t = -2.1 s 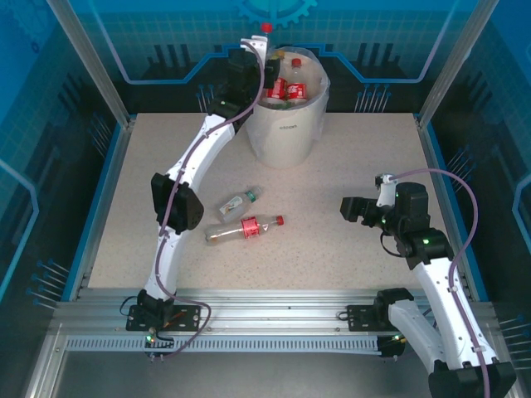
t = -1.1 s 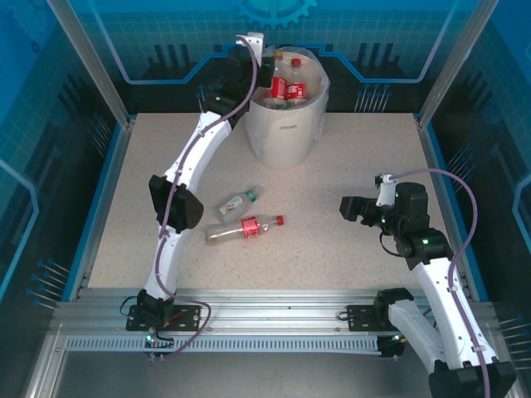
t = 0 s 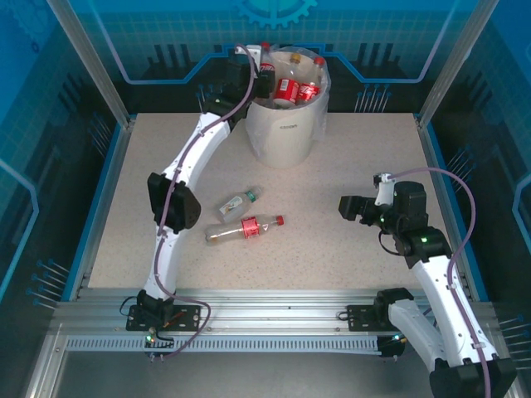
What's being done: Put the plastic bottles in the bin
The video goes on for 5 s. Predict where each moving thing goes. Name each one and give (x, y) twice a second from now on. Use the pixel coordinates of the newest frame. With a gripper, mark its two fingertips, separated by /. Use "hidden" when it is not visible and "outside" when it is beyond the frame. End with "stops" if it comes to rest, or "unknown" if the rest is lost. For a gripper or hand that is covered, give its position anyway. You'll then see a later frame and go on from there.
small clear bottle with green neck band: (237, 205) (237, 205) (237, 205) (237, 205) (237, 205) (235, 203) (231, 185) (236, 123) (251, 70) (257, 66) (259, 72)
robot's left gripper: (253, 73)/(267, 74) (227, 65)/(257, 70) (201, 151)/(232, 159) (216, 191)/(242, 201) (226, 198)/(249, 210) (228, 200)/(244, 208) (225, 181)/(239, 187) (224, 123)/(240, 128) (243, 70)/(258, 71) (247, 72)/(261, 70) (252, 78)/(265, 76)
robot's right gripper: (342, 200)/(367, 202) (341, 199)/(365, 201) (336, 200)/(359, 202) (326, 205)/(349, 205) (326, 205)/(350, 206) (327, 205)/(350, 206) (327, 206)/(350, 206) (328, 206)/(351, 207) (330, 206)/(354, 206) stops

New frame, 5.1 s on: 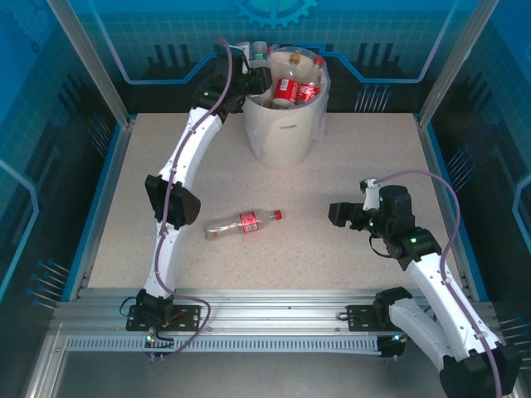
small clear bottle with green neck band: (260, 73) (263, 82) (267, 90) (268, 93) stops
clear cola bottle with red cap: (241, 224) (241, 224) (241, 224) (242, 225) (242, 225) (242, 225) (242, 225) (243, 226) (242, 209) (236, 160) (232, 87)
robot's left gripper: (253, 78)/(266, 76) (255, 77)/(282, 76) (263, 81)/(277, 81) (261, 81)/(282, 82) (225, 62)/(255, 73) (221, 187)/(244, 200) (246, 213)/(266, 232) (250, 213)/(265, 230) (249, 206)/(261, 220) (243, 145)/(259, 157) (218, 60)/(237, 61)

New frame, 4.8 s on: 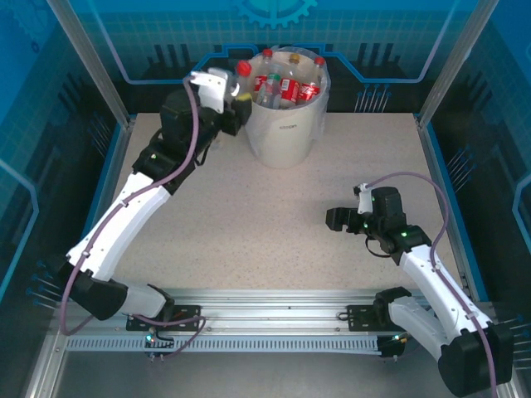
clear cola bottle with red cap: (261, 83) (261, 83) (263, 83) (264, 83) (265, 83) (268, 87) stops
small clear bottle with green neck band: (269, 94) (269, 94) (269, 94) (269, 94) (270, 95) (286, 92) (290, 92) (288, 92) stops
clear cola bottle with red cap: (229, 105) (237, 60) (242, 60) (247, 60) (252, 61) (264, 77) (263, 77) (261, 76) stops
robot's left gripper: (227, 91)/(247, 97) (228, 46)/(243, 44) (233, 42)/(248, 39) (238, 43)/(253, 40) (244, 48)/(260, 47) (260, 73)/(275, 73) (254, 70)/(284, 74) (246, 46)/(267, 49) (255, 73)/(268, 74) (253, 68)/(270, 70) (210, 81)/(240, 85)
robot's right gripper: (329, 214)/(352, 214) (331, 216)/(355, 216) (331, 217)/(355, 217) (331, 217)/(355, 217) (330, 217)/(354, 217) (330, 216)/(354, 217) (331, 216)/(354, 217) (331, 216)/(354, 216) (331, 216)/(354, 216) (331, 216)/(354, 216) (335, 203)/(360, 202)

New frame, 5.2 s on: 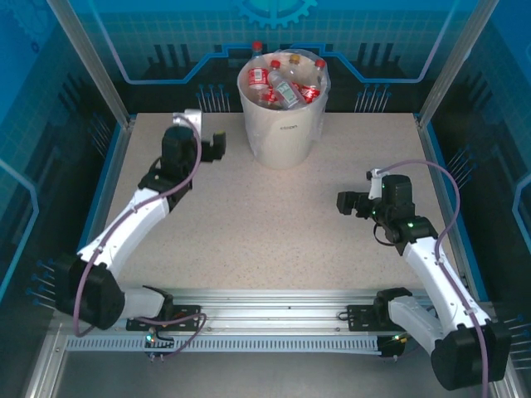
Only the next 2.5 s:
robot's left gripper: (185, 131)/(218, 133) (169, 179)/(199, 178) (170, 174)/(199, 174) (170, 179)/(200, 179) (166, 187)/(194, 185) (167, 185)/(195, 183)
robot's right gripper: (342, 196)/(371, 197) (356, 207)/(386, 208) (356, 188)/(386, 188) (349, 186)/(378, 184) stops

